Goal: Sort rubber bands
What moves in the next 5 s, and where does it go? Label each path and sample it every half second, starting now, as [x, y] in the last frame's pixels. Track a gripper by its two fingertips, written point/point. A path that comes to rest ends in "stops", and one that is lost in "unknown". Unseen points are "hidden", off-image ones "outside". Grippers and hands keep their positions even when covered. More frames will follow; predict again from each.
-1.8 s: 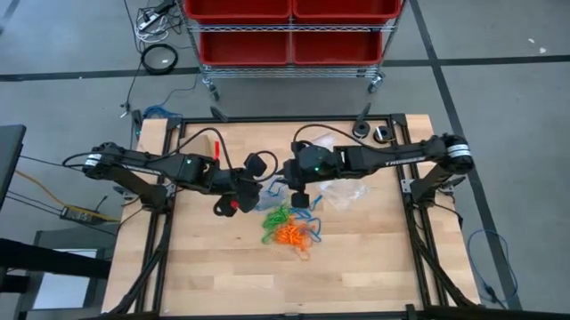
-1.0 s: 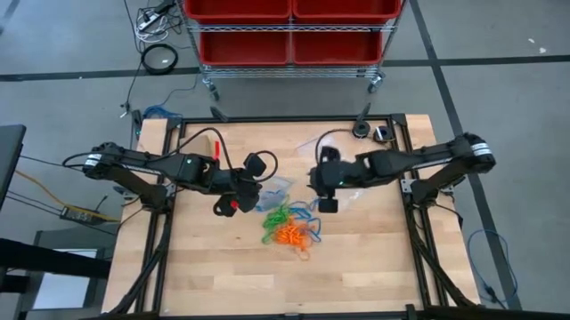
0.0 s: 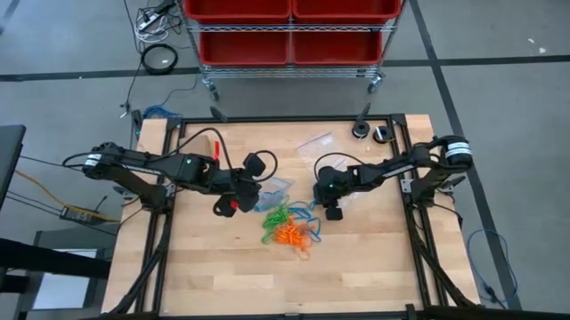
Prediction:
blue rubber band: [273, 194] [272, 195] [271, 196] [269, 197] [268, 199] [267, 200] stops
gray-blue rubber band: [313, 204] [303, 189] [293, 173] [273, 189] [279, 196] [281, 197] stops
blue rubber band: [298, 207] [298, 207] [298, 207] [298, 207] [298, 207] [298, 207] [298, 207] [299, 206] [303, 198] [299, 180] [287, 177]
robot's right gripper: [318, 204]/[317, 198] [317, 195]/[317, 195] [299, 172]/[299, 172] [278, 186]/[278, 186] [280, 190]/[279, 181] [311, 194]/[311, 185] [307, 205]/[307, 198] [304, 206]/[304, 206] [306, 195]/[306, 195] [304, 172]/[304, 172] [284, 174]/[284, 174]

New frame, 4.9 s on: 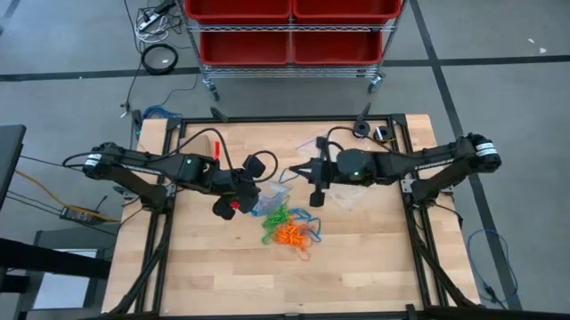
blue rubber band: [288, 175] [284, 182] [281, 190] [278, 196] stops
blue rubber band: [301, 214] [301, 214] [301, 214] [301, 214] [301, 214] [301, 214] [301, 213] [300, 212] [299, 210] [298, 204] [296, 187]
robot's right gripper: [290, 169]/[290, 169] [275, 183]/[275, 183] [281, 187]/[281, 178] [306, 195]/[306, 186] [306, 210]/[306, 202] [300, 211]/[300, 206] [298, 205]/[298, 205] [301, 207]/[301, 201] [297, 206]/[297, 201] [296, 200]/[296, 200] [306, 175]/[306, 175]

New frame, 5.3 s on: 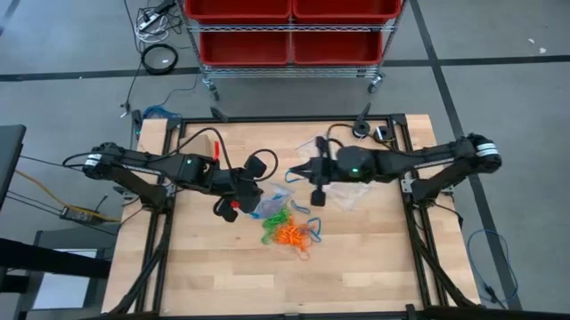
blue rubber band: [276, 197] [275, 198] [274, 198] [273, 199] [272, 199] [271, 200] [271, 200] [269, 203] stops
blue rubber band: [294, 176] [289, 183] [284, 189] [281, 192] [280, 193] [279, 194] [279, 194] [278, 197] [276, 198] [271, 202] [276, 201]
gray-blue rubber band: [300, 207] [300, 207] [300, 207] [300, 207] [300, 207] [300, 207] [301, 204] [295, 191] [278, 191] [271, 200] [279, 198]
robot's right gripper: [290, 170]/[290, 170] [277, 190]/[277, 190] [283, 187]/[282, 179] [307, 198]/[307, 186] [310, 215]/[310, 206] [304, 213]/[304, 206] [306, 209]/[306, 209] [300, 194]/[300, 194] [282, 190]/[282, 190] [279, 199]/[279, 199] [289, 200]/[287, 189]

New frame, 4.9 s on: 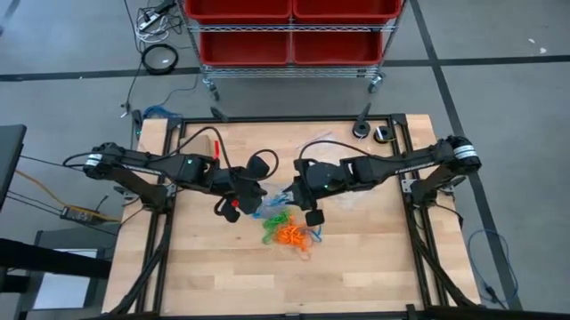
blue rubber band: [259, 212] [259, 212] [259, 214] [259, 214] [259, 214] [259, 214] [259, 214] [258, 216] [258, 218] [265, 216] [271, 211]
blue rubber band: [267, 205] [268, 205] [268, 206] [268, 206] [268, 206] [268, 206] [268, 206] [267, 208] [267, 210] [276, 207] [281, 205]
blue rubber band: [313, 227] [313, 227] [313, 227] [313, 227] [313, 225] [315, 206] [316, 209] [316, 196] [297, 179] [289, 192] [290, 197]
gray-blue rubber band: [313, 235] [313, 235] [313, 235] [313, 235] [311, 232] [311, 220] [317, 201] [314, 217] stops
robot's right gripper: [286, 201]/[284, 192] [311, 210]/[310, 200] [316, 229]/[316, 220] [315, 239]/[314, 232] [313, 232]/[313, 231] [313, 214]/[313, 214] [317, 207]/[317, 207] [311, 201]/[311, 201] [292, 187]/[292, 187] [287, 202]/[287, 202] [288, 208]/[288, 208]

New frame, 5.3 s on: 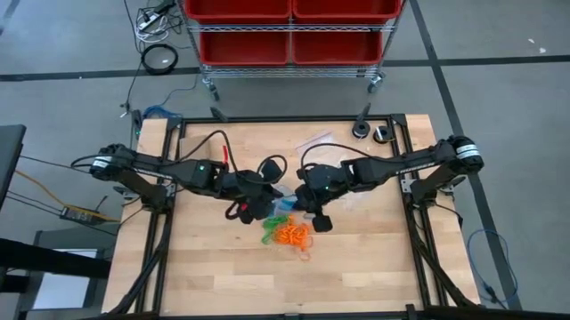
clear zip bag: [281, 201] [285, 202] [282, 203] [276, 204] [275, 205] [276, 205] [278, 206] [281, 207] [280, 206] [276, 197] [266, 195]
blue rubber band: [274, 208] [276, 211] [272, 214] [265, 215] [265, 216] [265, 216] [267, 216] [270, 217] [270, 216] [266, 209] [255, 206]
blue rubber band: [284, 204] [287, 204] [284, 204] [279, 203] [279, 204] [279, 204] [281, 205] [283, 206] [283, 206] [277, 197] [266, 195]
blue rubber band: [286, 204] [289, 203] [287, 202] [282, 201] [281, 203] [282, 203] [284, 203] [286, 204] [285, 205] [280, 195] [270, 193]
gray-blue rubber band: [286, 203] [289, 202] [287, 201] [282, 200] [281, 202] [282, 202] [284, 202] [285, 204] [284, 204] [279, 194] [270, 191]
blue rubber band: [290, 200] [294, 200] [291, 200] [284, 201] [283, 203] [284, 203] [286, 203] [289, 204] [287, 204] [283, 194] [273, 192]
gray-blue rubber band: [314, 217] [314, 217] [314, 217] [314, 217] [314, 217] [313, 214] [306, 204] [292, 197] [284, 200] [279, 193] [270, 191]
robot's left gripper: [283, 195]/[283, 195] [283, 194]/[283, 194] [277, 193]/[277, 193] [271, 195]/[271, 195] [271, 196]/[271, 196] [270, 196]/[270, 196] [275, 197]/[274, 197] [277, 198]/[277, 198] [279, 199]/[279, 199] [273, 191]/[273, 191] [258, 187]/[258, 187]
robot's right gripper: [292, 210]/[292, 210] [298, 209]/[296, 201] [320, 203]/[319, 190] [318, 220]/[319, 210] [314, 224]/[314, 217] [318, 217]/[318, 216] [311, 203]/[311, 203] [297, 195]/[297, 195] [287, 201]/[287, 201] [301, 196]/[300, 183] [295, 199]/[296, 191]

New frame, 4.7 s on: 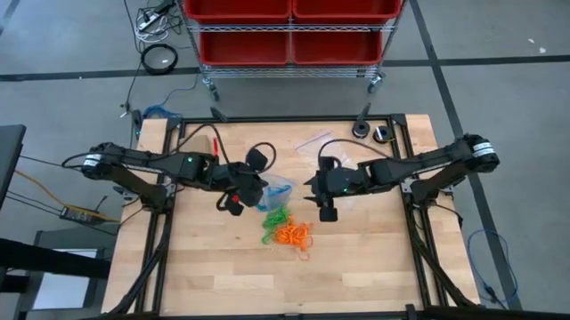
clear zip bag: [274, 192] [260, 196] [258, 196] [258, 196] [258, 197] [263, 200] [267, 200] [270, 198] [273, 191] [285, 183] [286, 182]
blue rubber band: [265, 205] [249, 207] [248, 207] [248, 207] [250, 209] [253, 212] [256, 212] [260, 209] [264, 201] [273, 196] [273, 196]
gray-blue rubber band: [284, 199] [284, 199] [284, 199] [282, 198] [284, 190] [282, 180] [278, 188] [275, 195] [277, 189] [288, 182] [287, 182]
blue rubber band: [274, 192] [261, 196] [258, 198] [258, 198] [258, 199] [263, 202] [268, 201] [271, 198] [274, 191] [286, 184] [285, 184]
blue rubber band: [278, 190] [265, 195] [262, 196] [262, 196] [262, 196] [267, 199] [271, 199] [275, 197] [279, 188] [290, 181] [289, 181]
gray-blue rubber band: [277, 189] [265, 193] [264, 194] [264, 194] [264, 194] [268, 197] [271, 197] [274, 196] [277, 188] [289, 181] [288, 181]
blue rubber band: [281, 189] [268, 194] [265, 195] [265, 195] [265, 195] [270, 197] [275, 197] [279, 196] [281, 188] [295, 180] [291, 180]
gray-blue rubber band: [277, 189] [265, 193] [263, 194] [263, 194] [263, 194] [268, 197] [271, 197] [274, 196] [277, 188] [289, 182] [287, 182]
robot's left gripper: [267, 184]/[267, 184] [255, 188]/[255, 188] [253, 186]/[253, 186] [253, 186]/[253, 186] [253, 187]/[253, 187] [258, 190]/[258, 190] [267, 192]/[267, 192] [269, 190]/[269, 190] [269, 183]/[269, 183] [280, 174]/[280, 174] [283, 174]/[283, 174]
robot's right gripper: [305, 197]/[305, 185] [288, 195]/[288, 187] [281, 197]/[281, 190] [281, 193]/[281, 193] [290, 185]/[290, 185] [289, 169]/[289, 169] [282, 186]/[282, 186] [286, 191]/[286, 184] [303, 184]/[303, 174] [313, 181]/[314, 171] [306, 180]/[307, 170]

